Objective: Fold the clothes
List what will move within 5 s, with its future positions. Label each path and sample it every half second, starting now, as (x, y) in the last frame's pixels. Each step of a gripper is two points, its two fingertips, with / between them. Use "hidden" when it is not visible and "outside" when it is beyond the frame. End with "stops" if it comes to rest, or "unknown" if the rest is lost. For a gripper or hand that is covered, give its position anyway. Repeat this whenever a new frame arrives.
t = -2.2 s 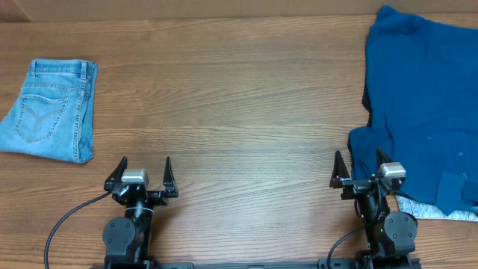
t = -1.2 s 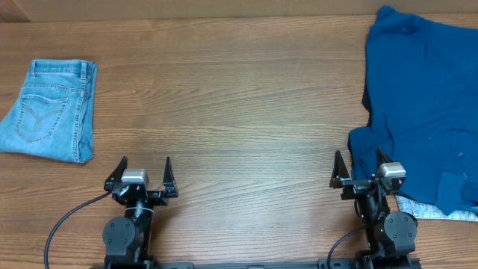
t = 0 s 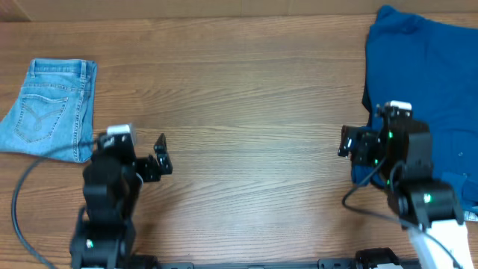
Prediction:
blue polo shirt: (427, 112) (427, 112) (427, 112) (427, 112) (427, 112) (427, 112) (426, 104) (389, 110) (352, 121) stops
robot's left gripper: (121, 141)/(163, 137) (129, 132)/(170, 129) (129, 133)/(170, 129) (129, 133)/(170, 129) (129, 134)/(170, 130) (129, 136)/(170, 131) (129, 136)/(170, 132) (129, 136)/(170, 132) (129, 136)/(170, 132) (174, 141)/(206, 142) (248, 156)/(272, 155)
robot's right gripper: (341, 137)/(383, 138) (372, 135)/(415, 149) (360, 165)/(397, 179) (349, 163)/(380, 175) (351, 159)/(379, 169) (360, 164)/(367, 167) (375, 140)/(375, 140) (261, 104)/(261, 104) (218, 111)/(237, 101) (319, 86)/(363, 86) (334, 89)/(378, 93)

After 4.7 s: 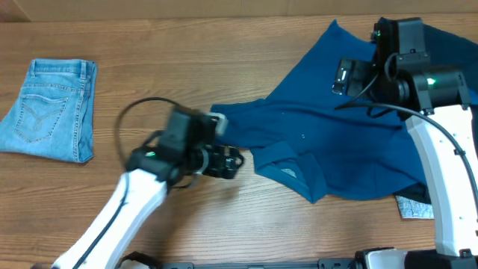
blue polo shirt: (350, 123) (350, 123) (350, 123) (286, 109) (268, 106) (268, 106) (267, 106) (267, 106) (266, 106) (247, 110) (245, 111)
robot's left gripper: (217, 155)/(244, 160) (247, 164)/(271, 158) (262, 154)/(262, 153) (150, 89)/(150, 89) (133, 129)/(163, 111) (171, 159)/(203, 144) (175, 161)/(204, 145) (183, 156)/(208, 140) (194, 154)/(194, 154) (108, 140)/(129, 123) (114, 177)/(141, 157)
robot's right gripper: (335, 86)/(380, 90) (334, 90)/(378, 94) (334, 90)/(378, 95) (336, 94)/(380, 98) (336, 96)/(380, 101) stops

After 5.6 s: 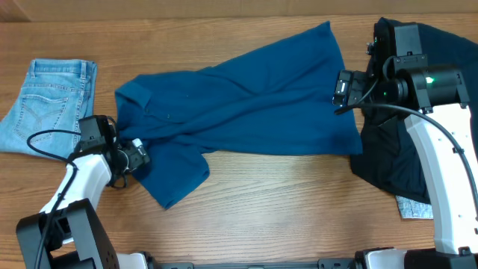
blue polo shirt: (245, 111) (245, 110) (246, 106) (246, 96) (246, 97) (246, 97) (246, 96) (230, 90) (235, 84) (245, 82) (241, 85)
robot's left gripper: (118, 171)/(144, 155) (146, 161)/(147, 161) (153, 119)/(153, 119) (124, 79)/(124, 79) (125, 82)/(125, 82) (124, 84)/(124, 84) (124, 86)/(124, 85) (122, 92)/(123, 92) (114, 83)/(114, 83) (71, 74)/(71, 74) (53, 80)/(53, 80)
robot's right gripper: (336, 100)/(381, 104) (336, 101)/(381, 104) (336, 103)/(380, 106) (316, 135)/(352, 138) (309, 163)/(339, 166) (300, 170)/(326, 174) (311, 170)/(312, 170) (323, 101)/(323, 101) (378, 41)/(378, 41) (428, 18)/(428, 18) (439, 22)/(439, 22)

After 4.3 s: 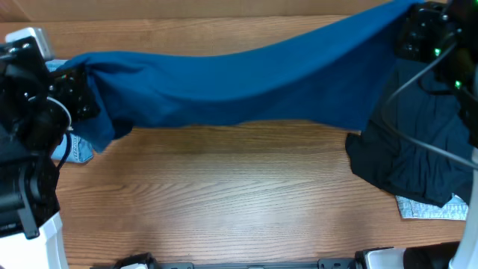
blue polo shirt: (246, 81) (243, 83) (238, 88) (249, 43) (251, 58) (247, 93) (248, 99) (249, 101) (244, 96) (240, 91) (235, 86)
robot's left gripper: (78, 68)/(78, 68) (66, 77)/(66, 77) (90, 60)/(90, 60) outside (161, 92)/(161, 92) (157, 117)/(157, 117) (162, 141)/(162, 141) (165, 133)/(165, 133) (141, 53)/(141, 53) (96, 14)/(96, 14) (95, 20)/(95, 20)
robot's right gripper: (416, 16)/(416, 16) (433, 19)/(433, 19) (388, 17)/(389, 17) outside (393, 66)/(394, 66) (376, 129)/(376, 129) (377, 136)/(377, 136) (376, 134)/(376, 134) (376, 86)/(376, 86) (420, 21)/(421, 21) (396, 26)/(396, 26)

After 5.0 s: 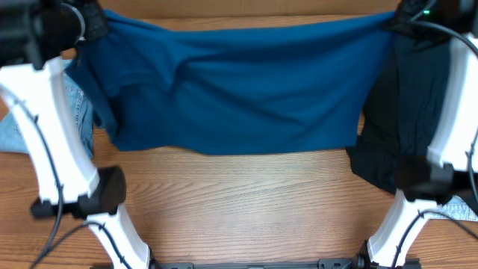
blue polo shirt: (235, 86) (235, 36) (237, 66) (238, 87) (239, 97) (241, 105) (242, 114) (242, 119) stops
robot's left gripper: (95, 20)/(95, 20) outside (110, 32)/(110, 32) (148, 100)/(148, 100) (161, 148)/(161, 148) (159, 162)/(159, 162) (160, 182)/(160, 182) (147, 194)/(166, 189) (137, 138)/(167, 131) (136, 118)/(173, 108) (136, 117)/(173, 108)
robot's right gripper: (396, 26)/(396, 26) outside (387, 44)/(387, 44) (363, 115)/(363, 115) (363, 148)/(363, 148) (373, 154)/(373, 154) (379, 161)/(379, 161) (367, 185)/(376, 187) (362, 115)/(384, 120) (334, 60)/(362, 58) (313, 66)/(341, 60)

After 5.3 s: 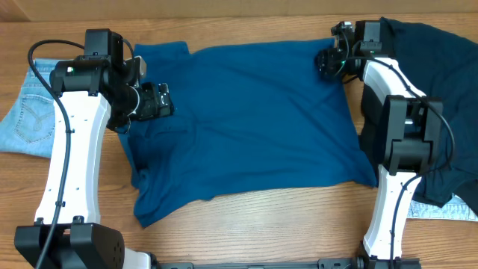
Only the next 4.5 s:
blue polo shirt: (242, 122) (246, 121) (248, 120) (248, 120) (248, 120) (248, 120) (245, 117) (240, 112) stops
robot's left gripper: (136, 118)/(173, 109) (136, 116)/(173, 106) (137, 78)/(166, 71) (138, 63)/(163, 56) (145, 72)/(169, 66) (153, 64)/(162, 62) (137, 28)/(137, 28) (150, 42)/(150, 42) (169, 69)/(169, 69) (169, 71)/(169, 71)
robot's right gripper: (317, 65)/(334, 61) (350, 56)/(350, 56) (349, 63)/(361, 65) (365, 36)/(397, 40) (364, 58)/(394, 62) (365, 59)/(393, 63) (364, 61)/(391, 65) (350, 50)/(377, 50) (311, 53)/(336, 47) (321, 51)/(322, 51)

